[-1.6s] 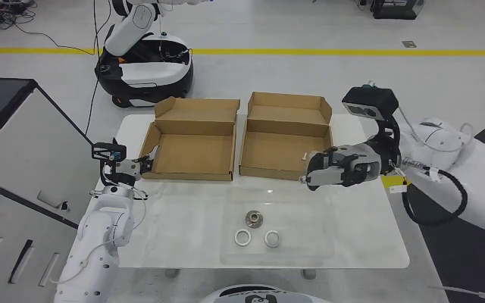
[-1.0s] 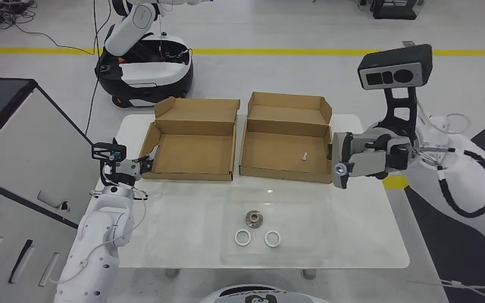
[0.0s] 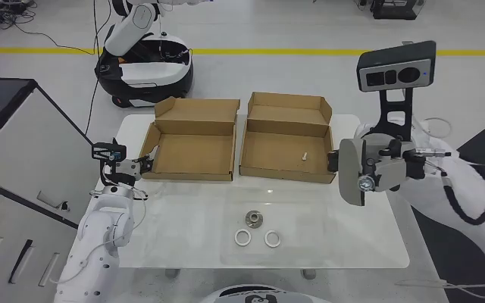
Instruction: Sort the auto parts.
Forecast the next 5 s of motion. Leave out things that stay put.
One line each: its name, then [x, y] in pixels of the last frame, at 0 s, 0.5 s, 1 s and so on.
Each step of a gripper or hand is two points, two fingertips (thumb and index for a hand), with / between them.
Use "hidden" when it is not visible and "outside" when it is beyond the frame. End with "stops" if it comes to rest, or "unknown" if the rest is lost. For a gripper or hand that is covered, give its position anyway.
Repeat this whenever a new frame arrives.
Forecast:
small silver bolt: [366, 183] [391, 199] [416, 214] [343, 205] [353, 190] [348, 184] [345, 192] [355, 196] [341, 182] [309, 155] [308, 138]
robot's right gripper: [355, 183]/[353, 183] [355, 183]/[353, 183] [400, 214]/[397, 214] [324, 204]/[322, 204] [337, 192]/[335, 192] [359, 181]/[356, 181] [324, 198]/[322, 198] [350, 199]/[348, 199] [350, 198]/[348, 199] [297, 145]/[296, 145] [311, 145]/[311, 145]

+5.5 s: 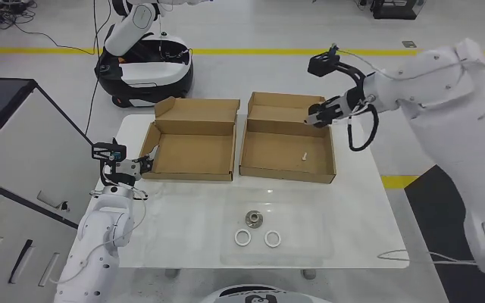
small silver bolt: [306, 122] hidden hidden hidden hidden hidden [292, 160] stops
hand on the left: outside outside outside outside [88, 22]/[95, 31] [86, 23]/[91, 32] [84, 22]/[89, 31] stops
robot's right gripper: [309, 121]/[309, 121] [298, 129]/[298, 129] [302, 136]/[302, 136] [301, 145]/[301, 145] [294, 152]/[294, 152] [292, 157]/[293, 157] [293, 160]/[294, 159] [284, 160]/[300, 151] [270, 136]/[302, 125] [272, 123]/[295, 120] [317, 142]/[321, 143]

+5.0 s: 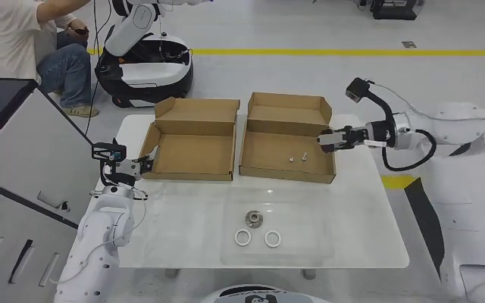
robot's left gripper: [112, 141]/[161, 147] [112, 141]/[161, 148] [112, 141]/[161, 147] [170, 124]/[208, 158] [218, 132]/[240, 181] [250, 153]/[265, 206] [252, 153]/[267, 205] [283, 178]/[292, 232] [291, 186]/[301, 238] [283, 195]/[290, 248] [282, 200]/[288, 251]
robot's right gripper: [317, 142]/[321, 143] [386, 137]/[361, 151] [391, 138]/[362, 152] stops

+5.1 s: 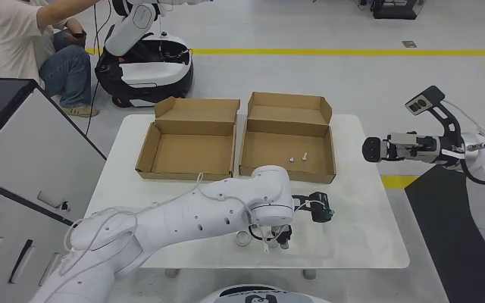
white ring: [272, 239] [272, 239] [272, 239] [272, 239] [272, 239] [275, 237] [281, 233] [285, 228] [292, 208] [283, 201] [267, 196]
hand on the left: [80, 30]/[85, 37] [79, 30]/[83, 36] [80, 26]/[84, 33] [81, 22]/[85, 29] stops
robot's left gripper: [280, 200]/[284, 251] [277, 202]/[280, 250] [274, 209]/[276, 244] [273, 220]/[274, 242] [272, 226]/[273, 240] [272, 231]/[272, 234] [279, 226]/[279, 227] [285, 219]/[285, 220] [293, 202]/[293, 203] [285, 194]/[285, 195] [274, 188]/[274, 188]

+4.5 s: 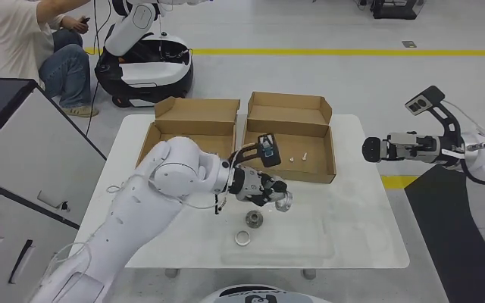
white ring: [283, 201] [267, 196] [262, 192] [234, 185] [199, 178] [180, 171] [198, 167] [194, 162] [202, 165] [179, 160] [184, 159]
robot's left gripper: [285, 194]/[285, 195] [274, 188]/[274, 188] [270, 187]/[270, 187] [238, 174]/[237, 175] [219, 168]/[218, 169] [197, 158]/[196, 159] [223, 159]/[222, 160] [200, 148]/[199, 149] [221, 156]/[221, 157] [195, 149]/[194, 150] [195, 149]/[194, 149]

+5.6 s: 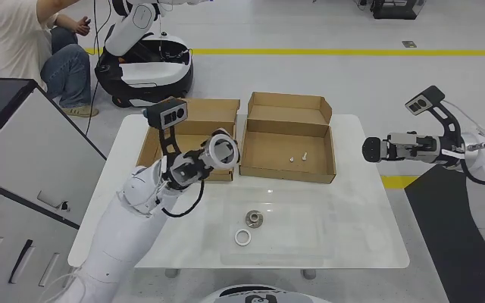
white ring: [223, 151] [255, 130] [253, 108] [233, 119] [227, 126] [220, 137] [214, 146] [211, 151] [211, 155] stops
hand on the left: [86, 17]/[89, 28] [85, 16]/[89, 27] [86, 16]/[89, 27] [87, 17]/[91, 28] [89, 18]/[92, 29] [90, 20]/[93, 30] [89, 19]/[92, 29] [86, 14]/[89, 24] [79, 4]/[83, 13] stops
robot's left gripper: [235, 144]/[234, 144] [261, 125]/[261, 125] [254, 107]/[254, 107] [229, 118]/[229, 118] [227, 122]/[227, 123] [215, 138]/[216, 138] [208, 146]/[209, 147] [206, 151]/[206, 151] [200, 153]/[208, 156] [185, 139]/[218, 154] [187, 124]/[224, 140]

